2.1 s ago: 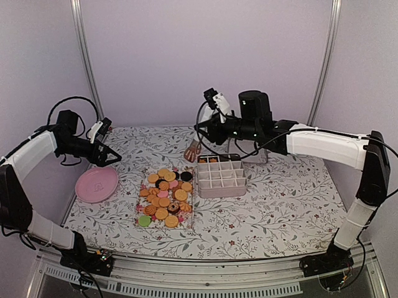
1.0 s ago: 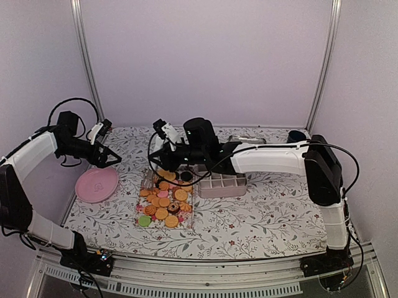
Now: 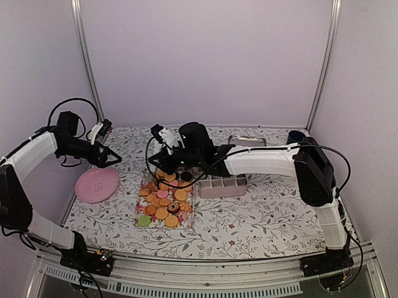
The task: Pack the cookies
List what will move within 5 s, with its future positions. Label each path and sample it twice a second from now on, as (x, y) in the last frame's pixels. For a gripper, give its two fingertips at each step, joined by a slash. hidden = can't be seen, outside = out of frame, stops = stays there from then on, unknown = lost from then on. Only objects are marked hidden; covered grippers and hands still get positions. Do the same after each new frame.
serving tongs: (155, 166) (173, 133) (213, 130) (230, 132) (230, 133) (228, 131) (196, 145) (167, 160) (164, 163) (167, 166) (169, 167)
orange flower-shaped cookie: (152, 188) (165, 155) (205, 150) (222, 152) (222, 156) (222, 159) hidden hidden hidden hidden hidden
robot's right gripper: (150, 159)/(155, 155) (171, 125)/(176, 122) (226, 119)/(231, 118) (227, 124)/(232, 122) (228, 126)/(233, 124) (228, 121)/(234, 119) (193, 132)/(199, 128) (162, 154)/(167, 148) (159, 157)/(164, 152) (163, 162)/(168, 157) (166, 161)/(171, 156)

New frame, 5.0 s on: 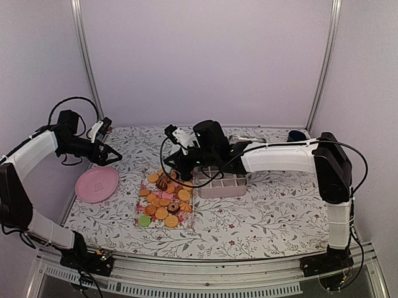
serving tongs: (169, 167) (172, 157) (211, 122) (237, 126) (238, 131) (238, 132) (236, 127) (195, 142) (174, 167) (176, 170) (177, 167)
round orange cookie: (169, 189) (172, 178) (206, 144) (233, 146) (234, 152) (234, 158) (234, 160) (234, 160) hidden hidden hidden
robot's right gripper: (166, 160)/(171, 156) (169, 151)/(174, 146) (207, 115)/(212, 112) (236, 121)/(241, 119) (237, 124)/(242, 122) (236, 126)/(242, 123) (235, 120)/(241, 117) (185, 134)/(192, 128) (170, 162)/(176, 155) (171, 165)/(177, 158) (169, 160)/(176, 152)

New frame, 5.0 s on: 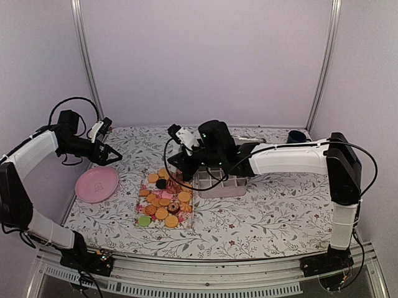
serving tongs: (177, 167) (178, 166) (178, 167) (188, 150) (207, 131) (210, 141) (211, 143) (210, 141) (186, 153) (170, 173) (165, 179)
brown leaf-shaped cookie: (177, 188) (175, 188) (175, 187) (183, 169) (201, 148) (204, 160) (204, 165) (204, 168) (204, 169) hidden hidden
robot's right gripper: (170, 160)/(176, 153) (171, 159)/(178, 152) (171, 162)/(175, 158) (177, 150)/(180, 147) (204, 123)/(207, 121) (207, 135)/(211, 132) (207, 136)/(212, 132) (207, 134)/(212, 131) (176, 148)/(180, 143) (161, 170)/(165, 165) (160, 172)/(165, 166)

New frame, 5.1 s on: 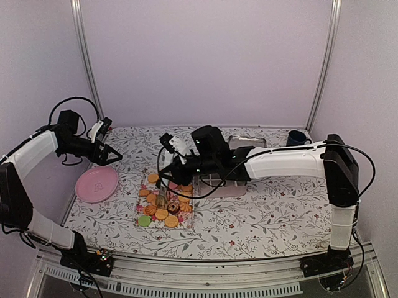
serving tongs: (165, 179) (167, 176) (167, 172) (210, 129) (217, 140) (204, 143) (190, 145) (176, 151) (163, 167) (151, 182) (153, 179)
round orange cookie: (164, 202) (164, 197) (165, 192) (203, 148) (212, 160) hidden hidden hidden hidden hidden hidden
orange swirl cookie: (150, 210) (142, 218) stops
robot's right gripper: (160, 174)/(165, 168) (162, 171)/(165, 167) (164, 165)/(167, 161) (207, 120)/(211, 118) (214, 133)/(218, 131) (214, 135)/(219, 131) (211, 135)/(217, 131) (156, 151)/(162, 144) (144, 180)/(149, 172) (145, 177)/(149, 171) (146, 177)/(150, 171)

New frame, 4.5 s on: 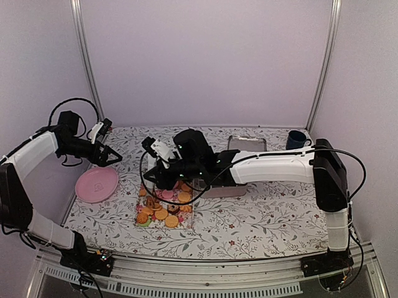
serving tongs: (152, 182) (154, 179) (155, 175) (161, 173) (161, 173) (160, 171) (158, 168) (158, 170) (157, 170) (158, 171) (160, 172)
round orange cookie: (154, 206) (155, 202) (155, 198) (159, 198) (160, 199) (160, 198) (160, 197) stops
robot's left gripper: (111, 152)/(122, 159) (111, 152)/(122, 158) (111, 152)/(122, 158) (111, 153)/(122, 159) (112, 154)/(122, 160) (112, 154)/(122, 160) (115, 160)/(125, 168) stops
robot's right gripper: (144, 177)/(149, 171) (146, 176)/(150, 171) (151, 169)/(154, 165) (156, 169)/(162, 162) (156, 167)/(160, 162) (154, 164)/(159, 159) (151, 159)/(156, 154) (152, 163)/(158, 157) (150, 160)/(156, 154) (152, 166)/(158, 160) (155, 167)/(158, 164)

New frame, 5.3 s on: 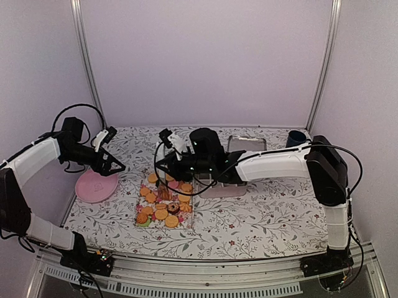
serving tongs: (162, 173) (168, 156) (199, 145) (220, 139) (222, 141) (223, 139) (198, 136) (160, 165) (151, 177) (152, 181) (153, 182)
round orange cookie: (164, 195) (169, 179) (200, 166) (223, 159) (225, 164) hidden hidden hidden hidden hidden hidden
robot's right gripper: (157, 165)/(160, 162) (164, 144)/(167, 141) (213, 121)/(217, 119) (216, 133)/(220, 130) (217, 133)/(221, 131) (217, 132)/(222, 128) (198, 127)/(203, 123) (145, 160)/(150, 154) (143, 173)/(148, 166) (144, 180)/(149, 172) (146, 179)/(151, 172)

